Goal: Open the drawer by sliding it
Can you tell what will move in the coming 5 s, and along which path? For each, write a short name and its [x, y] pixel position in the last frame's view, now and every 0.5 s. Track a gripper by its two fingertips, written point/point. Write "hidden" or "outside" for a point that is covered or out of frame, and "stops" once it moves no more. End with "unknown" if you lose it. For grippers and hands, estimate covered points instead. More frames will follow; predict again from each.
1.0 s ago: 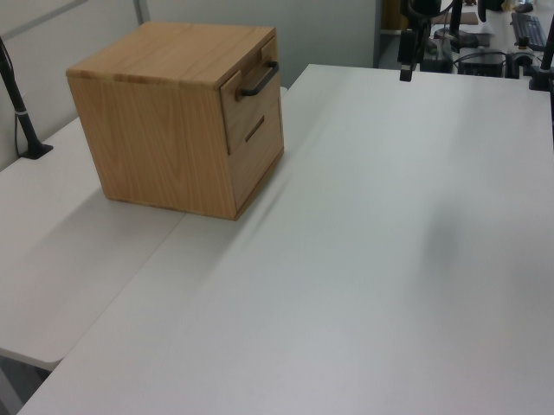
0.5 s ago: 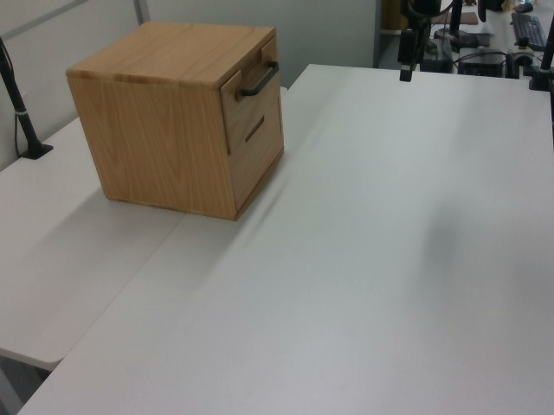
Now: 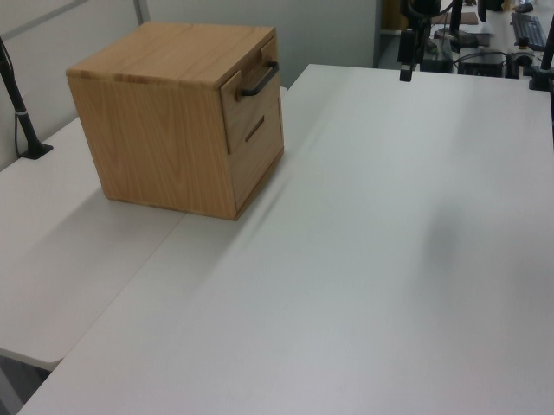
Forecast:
wooden drawer with black handle: [213, 92] [213, 92] [213, 92] [213, 92] [213, 92] [213, 92] [213, 92] [218, 92] [224, 93] [239, 94] [263, 95]
gripper: [417, 64]/[406, 81] [416, 65]/[405, 82] [399, 68]/[373, 77] [361, 70]/[324, 59] [314, 86]/[280, 66] [300, 91]/[269, 69] [294, 93]/[267, 74] [287, 91]/[267, 76] [278, 86]/[274, 82] [297, 88]/[292, 85] [324, 90]/[318, 88]

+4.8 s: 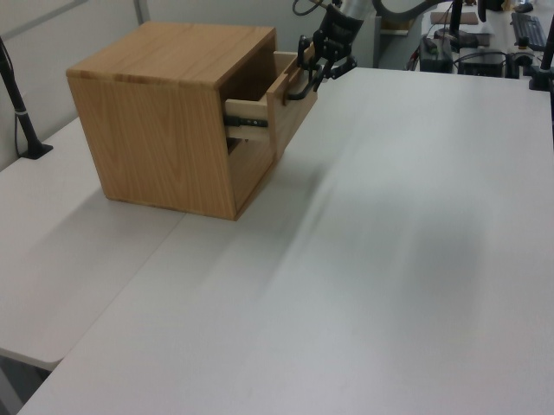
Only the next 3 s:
wooden drawer with black handle: [254, 94] [276, 96] [286, 96] [296, 97] [301, 99] stops
gripper: [312, 90]/[306, 87] [337, 89]/[332, 88] [347, 89]/[341, 87] [369, 90]/[356, 90] [394, 80]/[356, 82] [417, 54]/[380, 59] [420, 47]/[394, 57]

